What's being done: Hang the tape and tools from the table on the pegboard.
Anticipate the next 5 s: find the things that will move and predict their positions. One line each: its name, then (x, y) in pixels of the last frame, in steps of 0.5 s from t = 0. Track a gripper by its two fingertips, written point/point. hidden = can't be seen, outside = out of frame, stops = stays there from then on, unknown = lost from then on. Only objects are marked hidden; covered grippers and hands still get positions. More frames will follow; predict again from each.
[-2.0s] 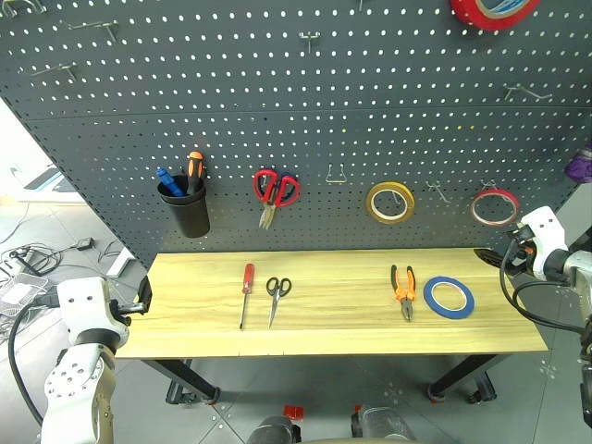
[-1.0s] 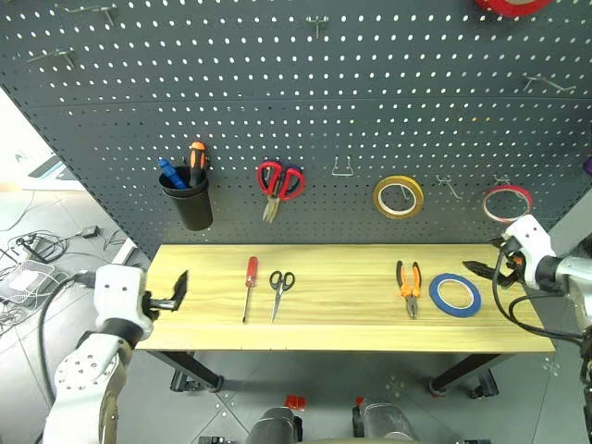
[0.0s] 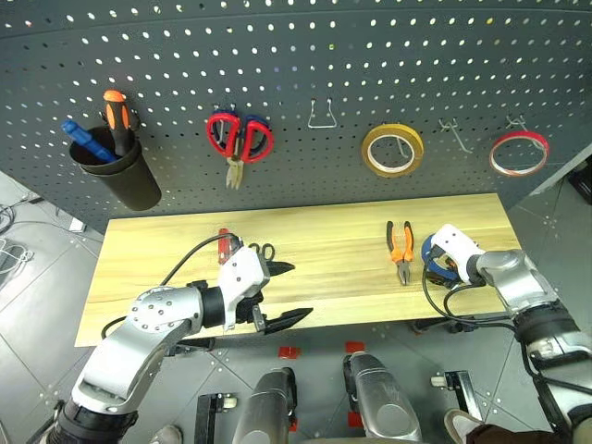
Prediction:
blue tape roll: (446, 256) (442, 252) (445, 233) (451, 189) (447, 146) (434, 133) (430, 126) (418, 129) (415, 130) (425, 130) (430, 129)
orange and black pliers: (401, 253) (399, 250) (398, 247) (397, 243) (394, 242) (388, 240) (386, 239) (380, 238) (378, 236) (338, 207) (298, 70)
small black-handled scissors: (261, 265) (257, 264) (256, 262) (253, 259) (250, 261) (244, 263) (243, 263) (239, 265) (237, 265) (241, 262) (242, 261)
red-handled screwdriver: (224, 261) (221, 258) (220, 257) (218, 256) (214, 258) (207, 260) (205, 261) (201, 264) (199, 265) (204, 261) (204, 259)
left gripper: (296, 267)/(314, 308) (322, 258)/(336, 302) (331, 240)/(346, 286) (331, 216)/(350, 262) (330, 205)/(350, 250) (284, 230)/(302, 270) (277, 234)/(291, 274) (275, 232)/(290, 272) (268, 232)/(286, 270) (221, 219)/(255, 248) (216, 189)/(256, 216)
right gripper: (427, 276)/(450, 260) (426, 264)/(441, 258) (434, 249)/(442, 246) (438, 214)/(446, 211) (432, 173)/(440, 169) (381, 244)/(408, 230) (372, 249)/(400, 245) (378, 245)/(388, 243) (377, 244)/(388, 242) (339, 225)/(349, 220) (296, 95)/(309, 91)

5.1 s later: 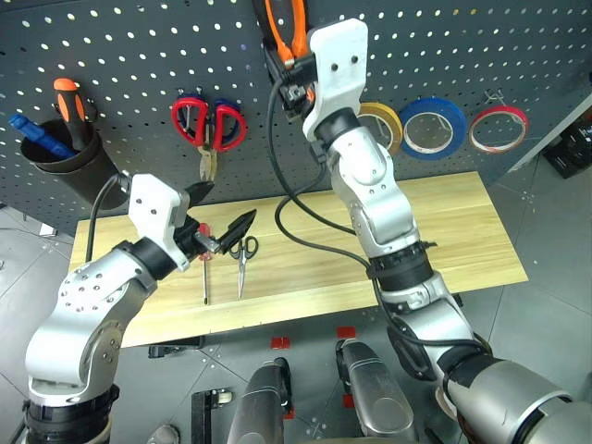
orange and black pliers: (290, 43) (290, 48) (293, 68) (300, 78) (304, 81) (305, 82) (306, 83) (303, 84) stops
small black-handled scissors: (242, 261) (242, 261) (243, 259) (245, 259) (246, 258) (246, 258) (248, 259) (246, 256) (234, 218) (205, 146) (206, 142)
left gripper: (215, 183)/(256, 209) (219, 172)/(262, 195) (220, 173)/(264, 192) (220, 215)/(265, 226) (223, 260)/(267, 262) (229, 269)/(258, 270) (240, 270)/(249, 270) (239, 259)/(247, 259) (230, 224)/(237, 226) (200, 156)/(211, 159) (181, 183)/(222, 184)
right gripper: (288, 69)/(302, 66) (288, 77)/(300, 74) (290, 98)/(302, 95) (287, 171)/(312, 153) (290, 245)/(311, 209) (291, 269)/(307, 233) (292, 265)/(309, 232) (298, 253)/(315, 218) (303, 242)/(316, 190) (300, 214)/(317, 162) (294, 210)/(312, 159)

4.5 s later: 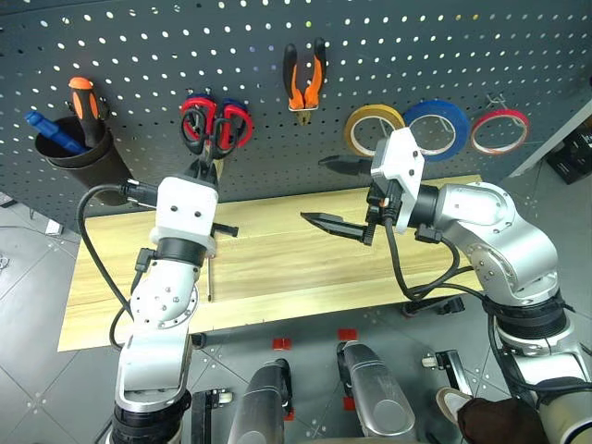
blue tape roll: (434, 130) (432, 130) (430, 130) (428, 128) (427, 127) (432, 129) (437, 130) (432, 127) (413, 122) (412, 124) (416, 140)
orange and black pliers: (303, 82) (301, 82) (299, 82) (295, 81) (294, 80) (300, 80) (306, 80) (301, 78) (278, 79) (279, 81) (292, 98)
small black-handled scissors: (205, 146) (206, 142) (205, 142) (202, 140) (201, 139) (207, 137) (214, 135) (205, 137) (185, 143) (187, 145) (205, 152)
red-handled screwdriver: (209, 257) (207, 258) (205, 258) (203, 259) (190, 241) (137, 152) (83, 63) (8, 51) (27, 104) (33, 141) (64, 144)
left gripper: (200, 156)/(211, 159) (181, 183)/(222, 184) (155, 226)/(221, 221) (162, 243)/(211, 241) (157, 238)/(193, 238) (112, 150)/(145, 149) (67, 61)/(97, 59) (0, 14)/(11, 11) (15, 89)/(36, 84) (0, 113)/(32, 100) (19, 148)/(76, 137)
right gripper: (300, 214)/(317, 162) (294, 210)/(312, 159) (288, 219)/(311, 172) (271, 231)/(294, 190) (257, 239)/(279, 200) (250, 232)/(269, 185) (243, 226)/(259, 170) (221, 168)/(251, 124) (205, 160)/(239, 113) (202, 160)/(237, 109) (270, 206)/(298, 164)

